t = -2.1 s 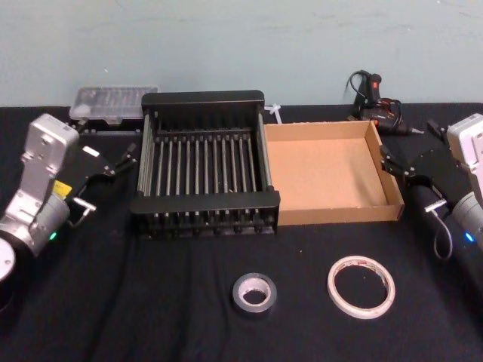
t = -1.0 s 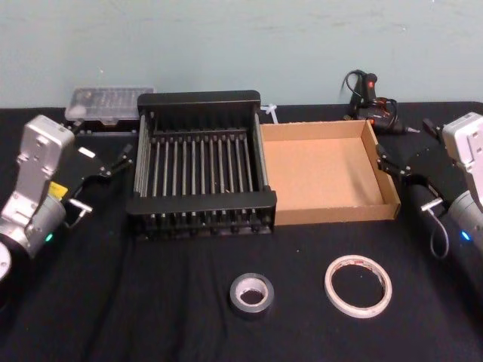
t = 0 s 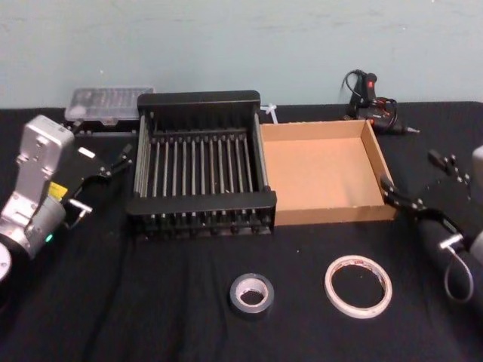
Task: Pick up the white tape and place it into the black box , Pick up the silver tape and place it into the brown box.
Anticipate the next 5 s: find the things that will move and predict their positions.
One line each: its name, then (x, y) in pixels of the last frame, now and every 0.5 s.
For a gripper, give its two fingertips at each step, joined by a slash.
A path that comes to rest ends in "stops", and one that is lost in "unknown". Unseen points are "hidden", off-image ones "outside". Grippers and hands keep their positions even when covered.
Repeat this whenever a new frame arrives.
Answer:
robot's right gripper: (387, 178)/(432, 156) (390, 214)/(434, 191) (376, 251)/(417, 226) (367, 258)/(405, 235) (362, 264)/(400, 242) (363, 267)/(401, 245) (363, 270)/(400, 248) (364, 269)/(399, 248) (372, 264)/(391, 252) (382, 260)/(386, 258) (382, 260)/(386, 258)

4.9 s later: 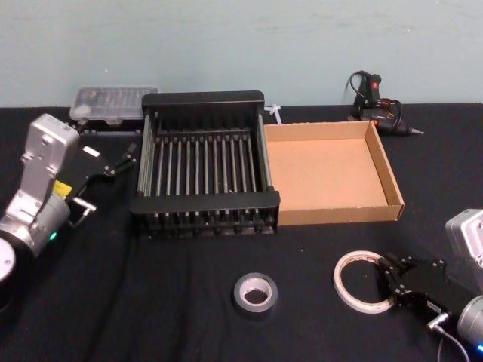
white tape roll: (367, 282) (361, 269) (361, 253) (362, 232) (348, 207) (328, 188) (307, 170) (286, 154) (261, 139) (242, 133) (233, 137)
robot's right gripper: (382, 260)/(386, 258) (380, 248)/(384, 245) (381, 231)/(385, 228) (385, 208)/(390, 205) (372, 185)/(377, 182) (350, 166)/(355, 164) (329, 151)/(334, 149) (308, 133)/(313, 131) (281, 120)/(285, 117) (255, 114)/(260, 111) (248, 117)/(252, 115)

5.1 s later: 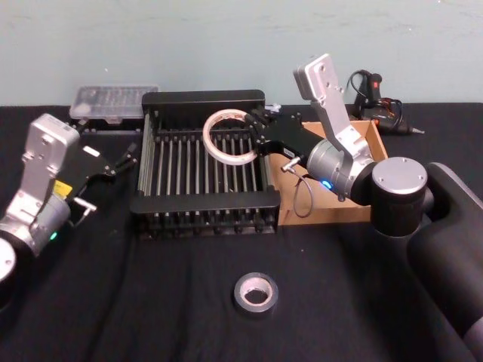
white tape roll: (231, 137) (229, 172) stops
robot's right gripper: (248, 117)/(252, 115) (243, 118)/(255, 112) (235, 123)/(263, 106) (231, 125)/(267, 104) (237, 128)/(272, 108) (243, 144)/(280, 122) (255, 160)/(293, 136) (264, 185)/(302, 158) (266, 213)/(303, 184) (262, 245)/(298, 215) (256, 265)/(290, 234)

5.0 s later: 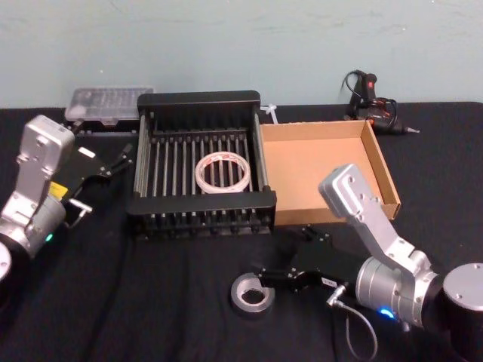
silver tape roll: (254, 295) (254, 295) (254, 295) (254, 295) (254, 295) (254, 292) (258, 286) (262, 283) (258, 277) (252, 267) (255, 242)
robot's right gripper: (256, 264)/(290, 233) (256, 275)/(288, 243) (255, 281)/(287, 250) (253, 283)/(284, 252) (250, 281)/(282, 249) (252, 279)/(280, 251) (259, 272)/(274, 257) (266, 268)/(271, 262) (265, 262)/(270, 256) (257, 252)/(263, 246) (264, 227)/(270, 222)

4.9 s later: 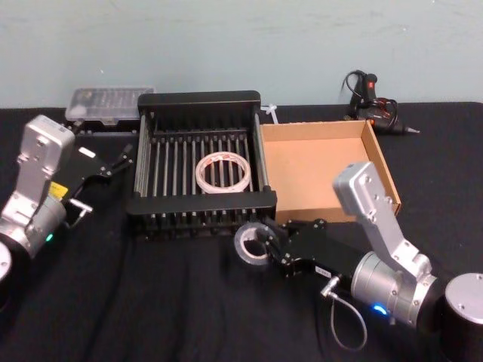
silver tape roll: (254, 246) (263, 219) (271, 201) (287, 186) (303, 175) (319, 164) (327, 156) (328, 150) (325, 145) (321, 155) (322, 165)
robot's right gripper: (262, 231)/(268, 226) (273, 206)/(280, 201) (284, 187)/(291, 183) (301, 173)/(308, 170) (316, 164)/(323, 162) (335, 153)/(342, 151) (340, 145)/(347, 144) (338, 140)/(345, 139) (333, 134)/(340, 132) (333, 134)/(341, 132) (324, 135)/(348, 130)

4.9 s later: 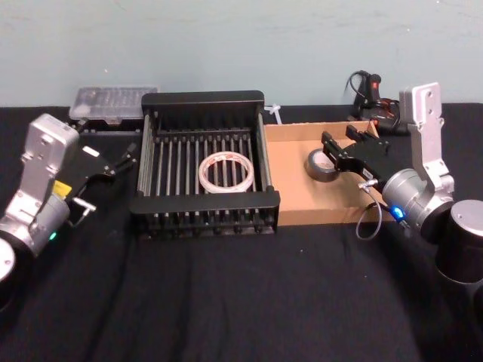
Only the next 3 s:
robot's right gripper: (326, 134)/(346, 130) (317, 137)/(355, 128) (316, 138)/(356, 129) (320, 142)/(362, 131) (328, 154)/(373, 142) (327, 171)/(372, 157) (325, 177)/(369, 163)

